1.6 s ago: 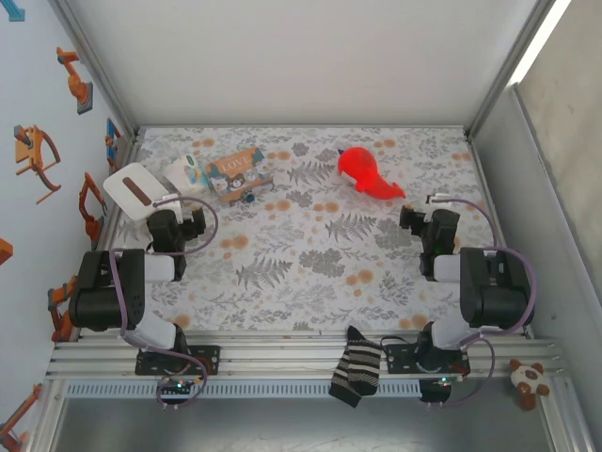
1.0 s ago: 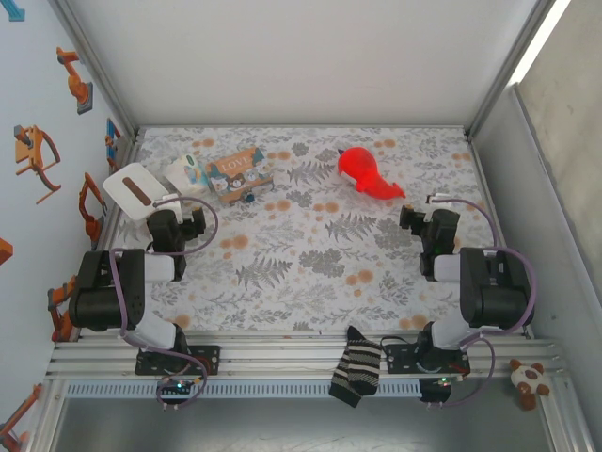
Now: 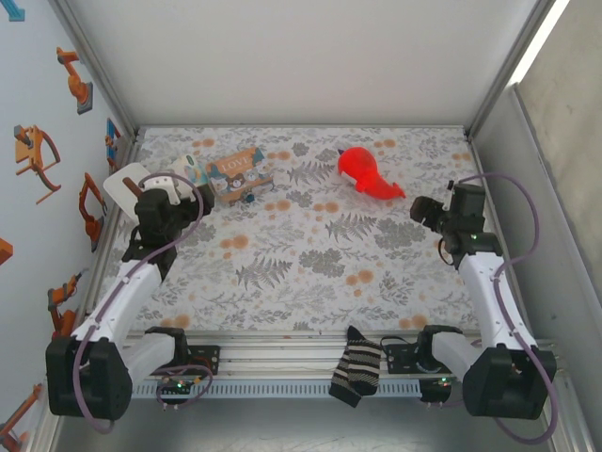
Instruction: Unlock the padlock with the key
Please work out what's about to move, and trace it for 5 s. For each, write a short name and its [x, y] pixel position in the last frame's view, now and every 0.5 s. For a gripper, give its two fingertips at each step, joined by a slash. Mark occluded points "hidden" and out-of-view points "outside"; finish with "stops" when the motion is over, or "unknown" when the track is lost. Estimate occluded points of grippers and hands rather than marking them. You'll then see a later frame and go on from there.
small key: [386, 284] [386, 284] [386, 284] [386, 284] [386, 284] [386, 284] [386, 284] [384, 277] [383, 270] [367, 250] [339, 221]
robot's left gripper: [173, 194]/[204, 188] [203, 224]/[228, 214] [215, 228]/[239, 218] [214, 229]/[238, 219] [213, 231]/[237, 221] [212, 231]/[237, 220] [212, 231]/[237, 221] [211, 232]/[236, 222] [209, 227]/[235, 217] [223, 206]/[243, 203] [259, 200]/[266, 209]
robot's right gripper: [420, 205]/[446, 216] [394, 251]/[410, 259] [385, 270]/[394, 274] [388, 278]/[394, 281] [388, 279]/[394, 281] [387, 284]/[393, 287] [387, 285]/[392, 287] [388, 286]/[391, 287] [387, 274]/[388, 274] [372, 236]/[372, 236] [339, 214]/[339, 214]

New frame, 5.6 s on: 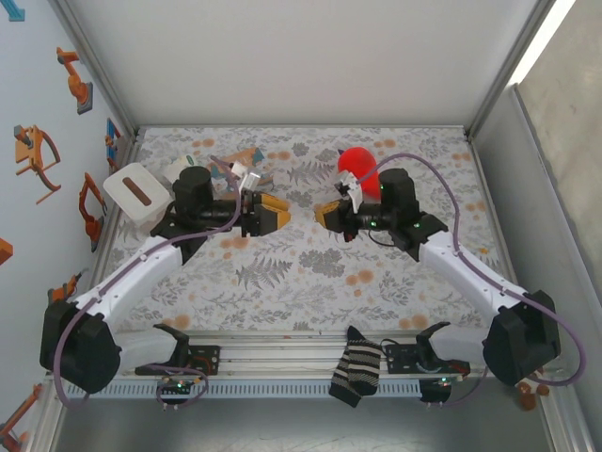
small key: [315, 214] [310, 215] [306, 217] [302, 218] [300, 216] [298, 213] [296, 212] [294, 210] [293, 210] [299, 214] [318, 224]
robot's left gripper: [287, 209]/[288, 220] [299, 214]/[300, 221] [301, 216]/[302, 221] [301, 217]/[301, 218] [299, 213]/[299, 213] [293, 208]/[293, 208] [293, 208]/[293, 208] [291, 206]/[291, 206] [291, 206]/[291, 206] [285, 199]/[289, 206] [233, 178]/[259, 185]
robot's right gripper: [316, 216]/[316, 216] [307, 219]/[307, 219] [303, 220]/[303, 220] [303, 221]/[303, 221] [303, 219]/[306, 214] [306, 208]/[312, 199] [295, 212]/[299, 207] [295, 215]/[298, 211] [296, 215]/[297, 214] [298, 217]/[298, 217] [321, 227]/[321, 227]

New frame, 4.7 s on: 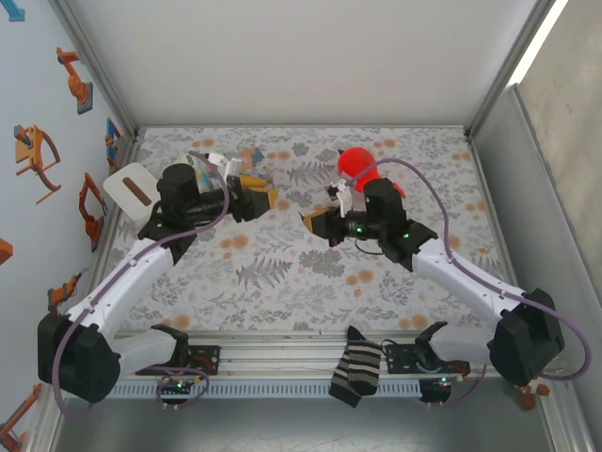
small key: [302, 217] [328, 230] [343, 240] [346, 241] [351, 243] [367, 248] [374, 248] [372, 246] stops
orange LOVE cartoon box: [239, 175] [239, 175] [239, 175] [240, 176] [246, 180] [262, 193] [280, 205] stops
small blue padlock: hidden [248, 197] [248, 197] [249, 197] [258, 200] [278, 211] [298, 221] stops
robot's left gripper: [266, 184]/[276, 196] [221, 171]/[251, 176] [233, 165]/[261, 169] [248, 171]/[273, 175] [256, 174]/[278, 178] [280, 189]/[299, 195] [296, 200]/[310, 210] [293, 221]/[308, 232] [285, 240]/[303, 247] [257, 219]/[276, 222] [248, 172]/[269, 176]
robot's right gripper: [305, 221]/[305, 221] [331, 234]/[331, 234] [347, 245]/[347, 244] [348, 246]/[348, 246] [353, 247]/[353, 247] [370, 250]/[370, 250] [374, 251]/[375, 251] [369, 248]/[370, 248] stops

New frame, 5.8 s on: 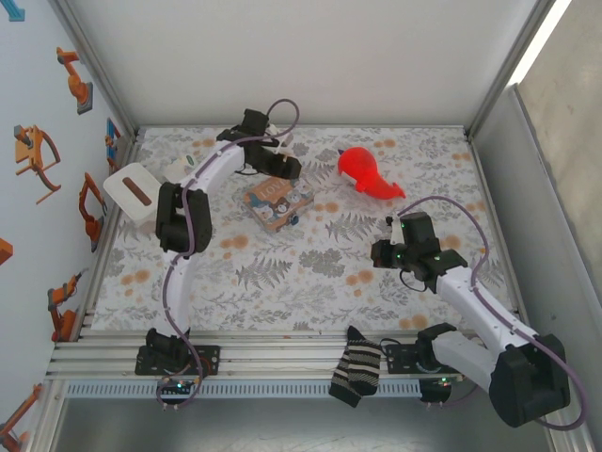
small key: [373, 247] [373, 248] [373, 248] [373, 246] [352, 230] hidden hidden hidden hidden hidden hidden
orange LOVE cartoon box: [278, 201] [290, 211] [294, 217] [298, 220] [300, 221] [300, 221] [302, 218] [305, 215] [306, 213] stops
small blue padlock: [293, 219] [297, 234] [297, 240] [297, 245] [296, 248] [296, 248] [293, 241] [292, 236] [292, 234] stops
robot's left gripper: [282, 170]/[299, 175] [301, 182]/[315, 189] [309, 188]/[322, 197] [321, 202]/[331, 213] [276, 221]/[292, 231] [271, 239]/[287, 237] [276, 236]/[291, 232] [273, 218]/[288, 216] [267, 243]/[279, 245] [282, 238]/[291, 242] [289, 232]/[298, 238]
robot's right gripper: [372, 251]/[373, 251] [373, 252]/[373, 252] [373, 251]/[373, 251] [374, 250]/[374, 250] [357, 235]/[357, 235] [314, 208]/[314, 208] stops

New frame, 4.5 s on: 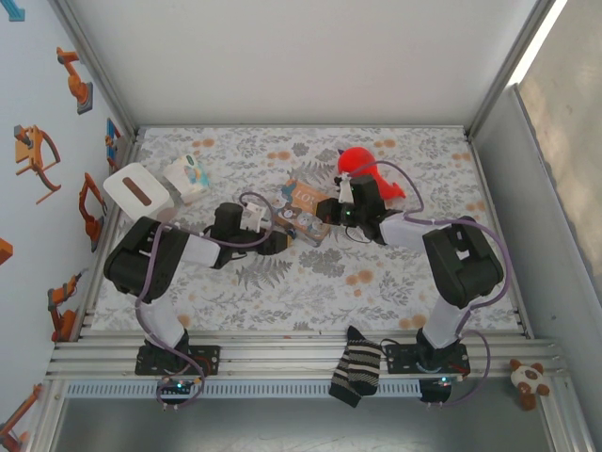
small key: hidden hidden hidden hidden hidden hidden hidden [330, 256] [323, 252] [320, 245] [320, 243]
orange LOVE cartoon box: [308, 212] [309, 210] [311, 208] [311, 208] [312, 208] [313, 209] [318, 210] stops
small blue padlock: [292, 233] [293, 231] [295, 229] hidden hidden hidden hidden [316, 233] stops
robot's left gripper: [282, 238]/[291, 242] [289, 232]/[298, 238] [295, 232]/[303, 238] [299, 234]/[306, 240] [299, 234]/[305, 238] [299, 237]/[304, 240] [304, 235]/[308, 236] [307, 236]/[311, 236] stops
robot's right gripper: [315, 209]/[315, 209] [316, 209]/[316, 209] [317, 209]/[317, 209] [317, 209]/[317, 209] [317, 209]/[317, 209] [318, 206]/[318, 206] [329, 232]/[330, 232] [327, 262]/[328, 262] [321, 260]/[321, 260] [317, 251]/[317, 251] [316, 249]/[317, 249]

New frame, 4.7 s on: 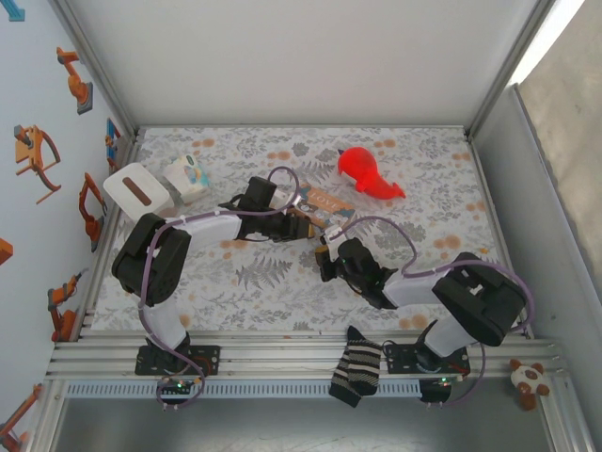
small key: [320, 244] [320, 242] [320, 242] [320, 242] [320, 241] [321, 240] [320, 238] [319, 235] [319, 233] [319, 230] [320, 228]
robot's right gripper: [317, 251]/[317, 250] [317, 248]/[317, 248] [317, 247]/[317, 247] [317, 248]/[317, 248] [317, 248]/[317, 248] [317, 246]/[317, 246] [315, 245]/[316, 245] [313, 241]/[313, 241] [314, 239]/[314, 239] stops

